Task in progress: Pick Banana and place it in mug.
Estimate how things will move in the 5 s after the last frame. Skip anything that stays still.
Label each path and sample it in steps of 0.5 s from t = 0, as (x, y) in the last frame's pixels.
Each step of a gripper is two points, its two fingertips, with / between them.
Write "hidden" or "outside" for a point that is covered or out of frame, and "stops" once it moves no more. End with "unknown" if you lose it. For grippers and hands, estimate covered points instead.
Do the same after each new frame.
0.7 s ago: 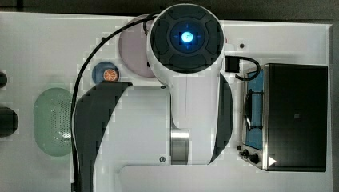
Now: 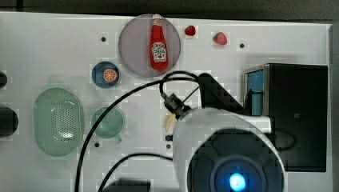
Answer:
peeled yellow banana: (174, 114) (174, 114) (174, 114) (174, 113) (173, 113) (177, 115) (182, 124) stops
gripper: (208, 137)/(180, 108) (200, 130)/(179, 113) (195, 124)/(172, 118) (192, 115)/(171, 113) (188, 123)/(172, 123) (187, 118)/(178, 118) (190, 119)/(180, 118) (194, 128)/(181, 127) (134, 133)/(122, 132) (107, 137)/(95, 135) (105, 125)/(95, 122)

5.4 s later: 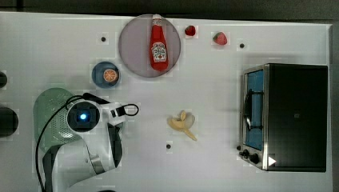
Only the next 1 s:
gripper: (112, 128)/(93, 119) (112, 121)/(87, 110) (138, 136)/(110, 115)

